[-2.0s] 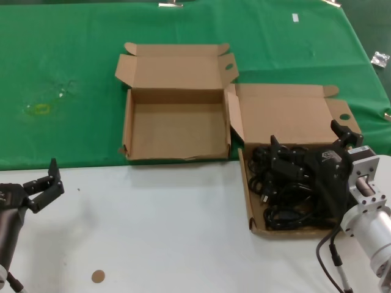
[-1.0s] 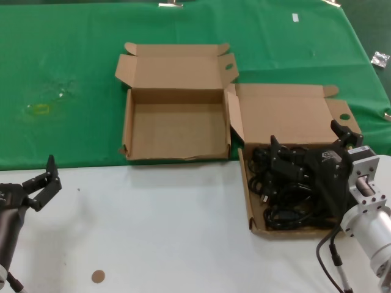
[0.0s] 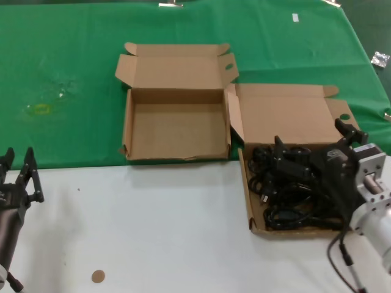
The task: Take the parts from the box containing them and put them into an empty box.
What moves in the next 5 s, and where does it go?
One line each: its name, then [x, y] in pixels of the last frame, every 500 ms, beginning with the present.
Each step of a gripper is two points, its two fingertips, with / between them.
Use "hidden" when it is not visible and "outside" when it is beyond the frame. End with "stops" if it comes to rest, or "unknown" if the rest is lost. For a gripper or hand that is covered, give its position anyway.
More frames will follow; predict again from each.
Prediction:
black coiled power cord: [299, 169] [299, 169] [299, 169] [299, 169] [299, 169] [299, 169] [298, 165] [296, 162] [292, 154] [279, 130] [256, 117]
robot's left gripper: [13, 153]/[34, 152] [20, 152]/[27, 151] stops
robot's right gripper: [280, 140]/[337, 123] [293, 153]/[345, 121] [310, 184]/[346, 136] [323, 219]/[344, 167] [325, 213]/[342, 163] [320, 206]/[335, 164] [312, 197]/[321, 174] [310, 188]/[314, 177] [313, 171]/[317, 162] [302, 146]/[306, 138] [278, 131]/[281, 123]

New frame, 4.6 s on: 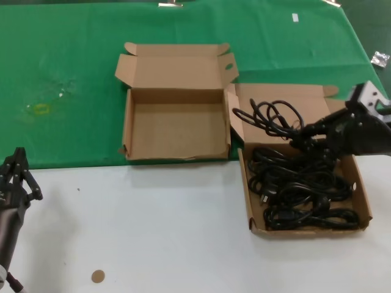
black coiled power cord: [277, 125] [250, 115] [224, 104] [198, 93] [184, 88] [169, 83] [172, 96] [178, 118] stops
robot's right gripper: [298, 142]/[301, 134] [272, 129]/[275, 121] [245, 118]/[248, 111] [222, 109]/[225, 102] [201, 99]/[204, 92] [192, 99]/[196, 91] [193, 104]/[197, 97] [193, 105]/[198, 94] [193, 101]/[203, 79] [193, 97]/[211, 57] [185, 106]/[211, 62]

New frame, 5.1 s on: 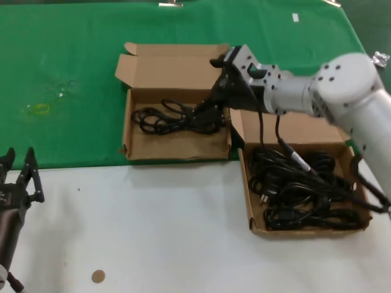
robot's left gripper: [18, 152]/[29, 151] [7, 154]/[38, 152] outside/[48, 155] outside/[54, 158] stops
robot's right gripper: [184, 108]/[211, 64] [187, 115]/[223, 75] [204, 121]/[248, 89] [234, 128]/[285, 105] [271, 137]/[328, 122] [275, 138]/[333, 124] stops

